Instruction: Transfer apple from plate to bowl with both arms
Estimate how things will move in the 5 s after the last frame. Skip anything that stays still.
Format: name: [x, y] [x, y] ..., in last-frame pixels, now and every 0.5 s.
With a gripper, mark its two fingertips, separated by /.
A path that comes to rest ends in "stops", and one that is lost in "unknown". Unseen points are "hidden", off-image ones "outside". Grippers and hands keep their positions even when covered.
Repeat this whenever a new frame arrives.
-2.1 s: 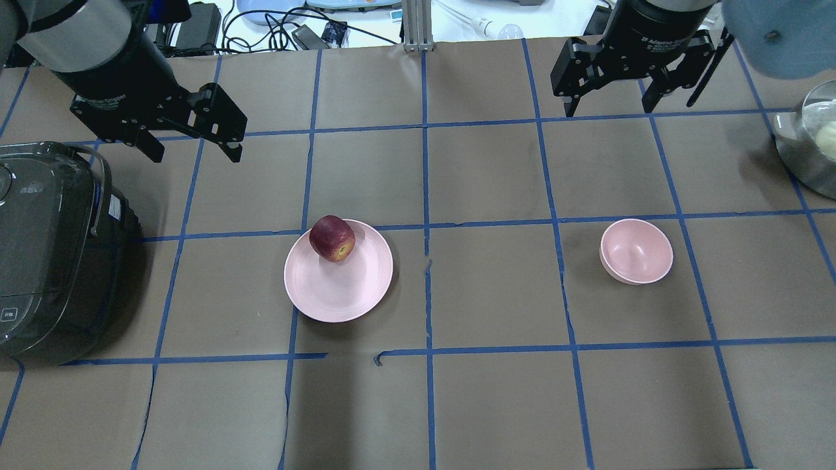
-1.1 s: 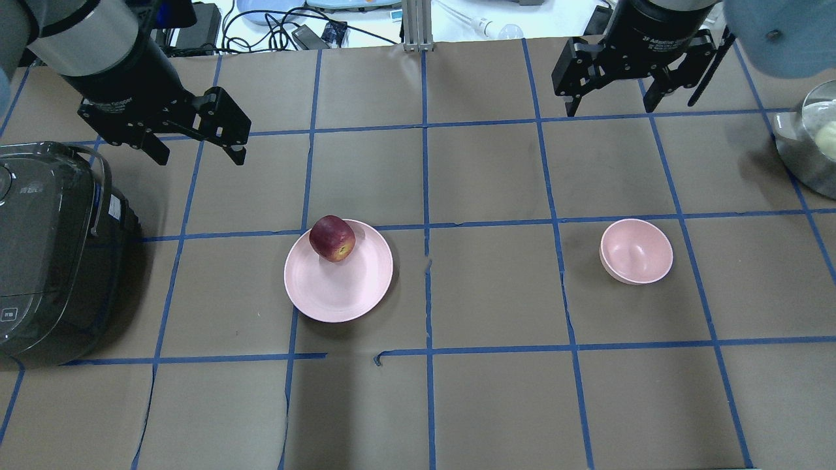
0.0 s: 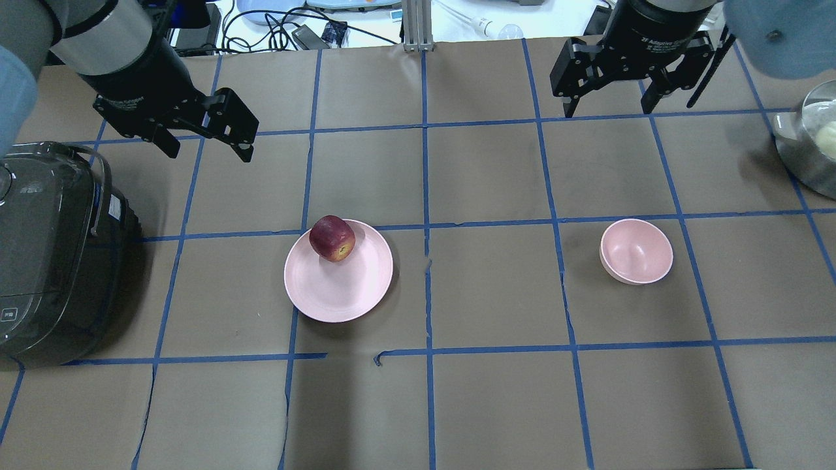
red apple: [332, 239] [332, 239] [332, 239] [332, 239] [332, 239] [332, 239] [332, 239] [332, 239] [334, 238] [342, 233] [359, 225]
small pink bowl: [636, 252] [636, 252] [636, 252] [636, 252] [636, 252] [636, 252] [636, 252] [636, 248] [625, 240] [597, 240] [555, 247]
robot's left gripper: [180, 153]/[248, 156] [186, 150]/[252, 153] [184, 147]/[250, 150] [219, 162]/[278, 175] [270, 186]/[318, 204] [304, 206]/[346, 224] [320, 212]/[359, 231] [321, 231]/[359, 250] [325, 227]/[352, 243] [325, 218]/[352, 235] [324, 192]/[354, 208]
robot's right gripper: [572, 108]/[642, 107] [572, 109]/[642, 108] [572, 109]/[642, 108] [573, 111]/[642, 110] [598, 145]/[661, 145] [640, 209]/[693, 213] [642, 234]/[677, 236] [662, 241]/[668, 241] [664, 239]/[666, 239] [612, 231]/[615, 232] [530, 243]/[532, 243]

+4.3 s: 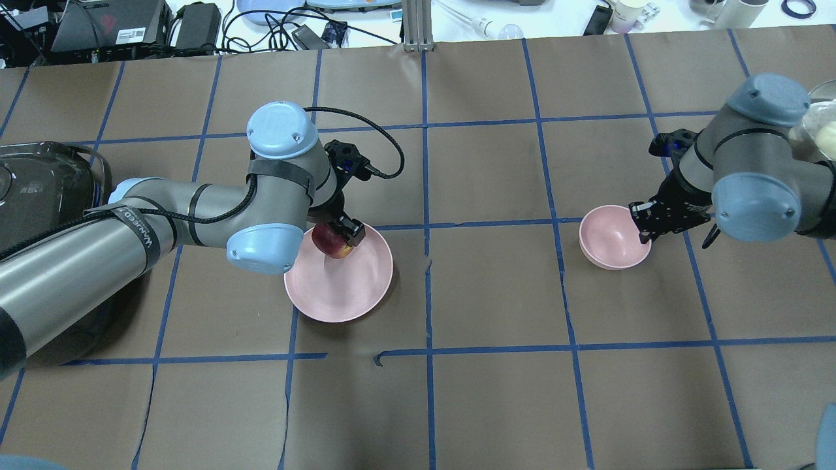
red apple: [334, 236] [352, 228] [370, 220] [387, 212] [433, 221] [454, 231] [470, 241] [485, 251] [487, 262] [485, 258] [485, 256]
small pink bowl: [615, 238] [573, 244] [530, 250] [488, 257] stops
robot's left gripper: [325, 223]/[352, 240] [324, 199]/[352, 217] [335, 199]/[368, 210] [369, 201]/[405, 205] [414, 214]/[452, 211] [445, 232]/[483, 226] [463, 244]/[500, 236] [465, 247]/[500, 240] [448, 233]/[492, 229] [401, 191]/[453, 187] [306, 158]/[363, 151]
robot's right gripper: [646, 235]/[649, 235] [557, 236]/[559, 236] [515, 247]/[524, 248] [520, 210]/[562, 214] [565, 146]/[629, 148] [581, 106]/[656, 108] [582, 108]/[658, 109] [577, 104]/[653, 107] stops

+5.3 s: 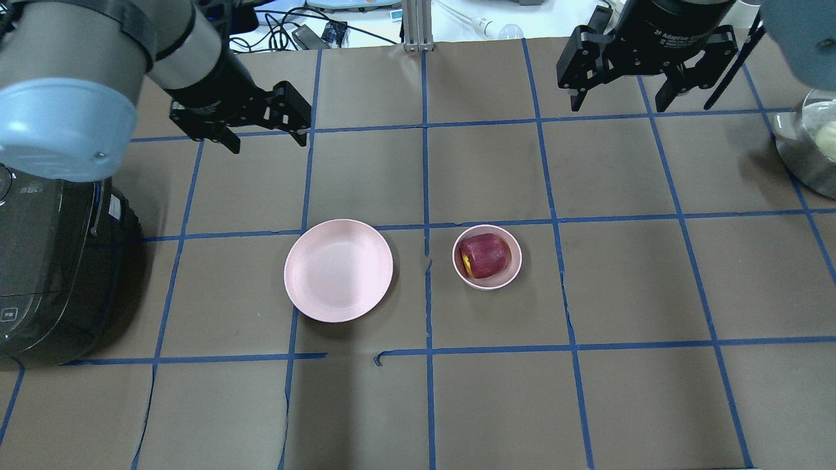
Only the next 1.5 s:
robot's left gripper: [241, 147]/[302, 140] [200, 125]/[266, 117] [187, 124]/[254, 119] [184, 124]/[251, 124]

